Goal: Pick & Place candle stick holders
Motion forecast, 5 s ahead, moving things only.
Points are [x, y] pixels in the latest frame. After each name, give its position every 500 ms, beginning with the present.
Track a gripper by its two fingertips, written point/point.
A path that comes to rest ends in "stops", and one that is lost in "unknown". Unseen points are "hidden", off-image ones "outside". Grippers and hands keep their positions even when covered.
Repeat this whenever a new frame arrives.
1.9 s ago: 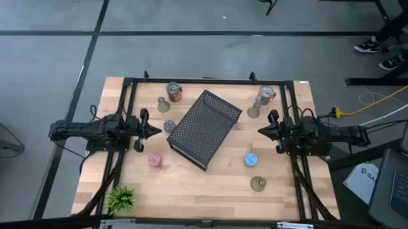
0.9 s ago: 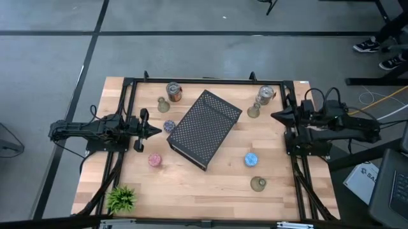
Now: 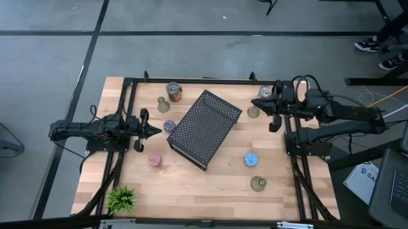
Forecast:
robot's right gripper: [251, 101]/[251, 101] [253, 84]/[253, 84] [262, 85]/[266, 83] [256, 90]/[264, 86] [258, 92]/[270, 87] [259, 88]/[273, 83] [260, 91]/[275, 86] [259, 94]/[273, 89] [260, 94]/[273, 89] stops

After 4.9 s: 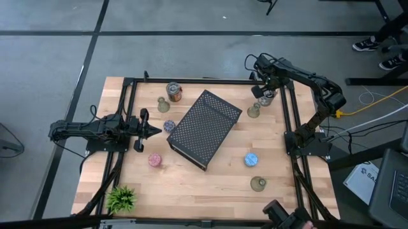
silver and orange drink can: [267, 97] [267, 97] [268, 96] [269, 96] [269, 96] [269, 97] [267, 97] [267, 90] [265, 83] [251, 84] [235, 96]
robot's right gripper: [261, 95]/[274, 88] [261, 96]/[274, 89] [261, 98]/[274, 91] [263, 92]/[276, 86] [264, 94]/[278, 88] [263, 98]/[277, 92] [260, 98]/[272, 94] [261, 95]/[273, 91] [259, 83]/[271, 76] [246, 87]/[256, 78] [232, 100]/[239, 89]

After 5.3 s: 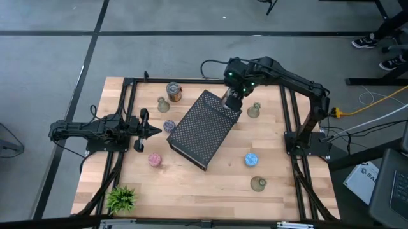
silver and orange drink can: [231, 100] [229, 105] [227, 108] stops
robot's right gripper: [230, 104]/[236, 92] [226, 112]/[232, 100] [225, 114]/[231, 102] [226, 114]/[232, 101] [225, 115]/[231, 101] [223, 113]/[230, 98] [227, 108]/[234, 92] [233, 113]/[239, 97] [250, 127]/[255, 110] [258, 130]/[263, 114] [258, 111]/[269, 99]

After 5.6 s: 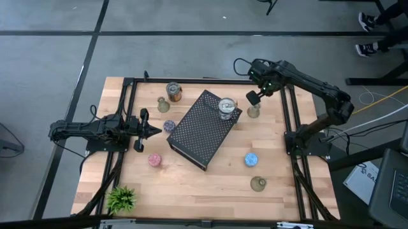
green glass candlestick holder: [254, 111] [254, 111] [254, 111] [254, 111] [254, 111] [254, 111] [255, 109] [256, 107] [258, 105] [253, 113] [245, 122]
robot's right gripper: [255, 100]/[268, 92] [250, 104]/[263, 98] [251, 109]/[263, 104] [251, 108]/[260, 104] [252, 107]/[258, 105] [252, 107]/[258, 105] [254, 105]/[259, 102] [253, 100]/[259, 96] [256, 101]/[261, 96] [251, 114]/[255, 108] [244, 126]/[247, 120]

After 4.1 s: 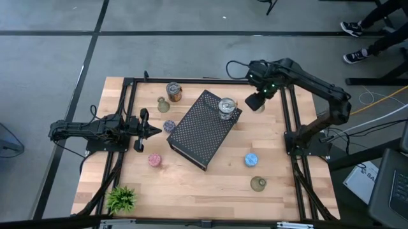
green glass candlestick holder: [258, 105] [251, 115] [244, 124] hidden [211, 120] stops
robot's right gripper: [256, 102]/[261, 98] [251, 116]/[255, 110] [242, 128]/[245, 121] [219, 126]/[221, 119] [208, 123]/[211, 116] [207, 122]/[209, 115] [208, 120]/[210, 113] [205, 120]/[208, 112] [204, 118]/[208, 105] [215, 118]/[217, 109] [220, 122]/[221, 120]

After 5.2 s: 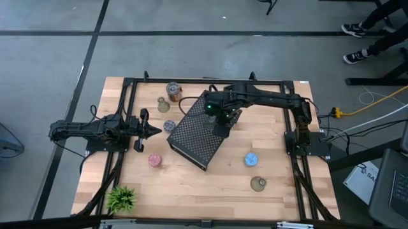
robot's right gripper: [219, 122]/[220, 121] [216, 121]/[216, 121] [213, 119]/[213, 119] [217, 122]/[217, 122] [220, 133]/[220, 133] [229, 140]/[229, 140] [243, 149]/[243, 149] [248, 164]/[248, 162] [258, 176]/[255, 167] [268, 189]/[261, 174] [266, 191]/[259, 176]

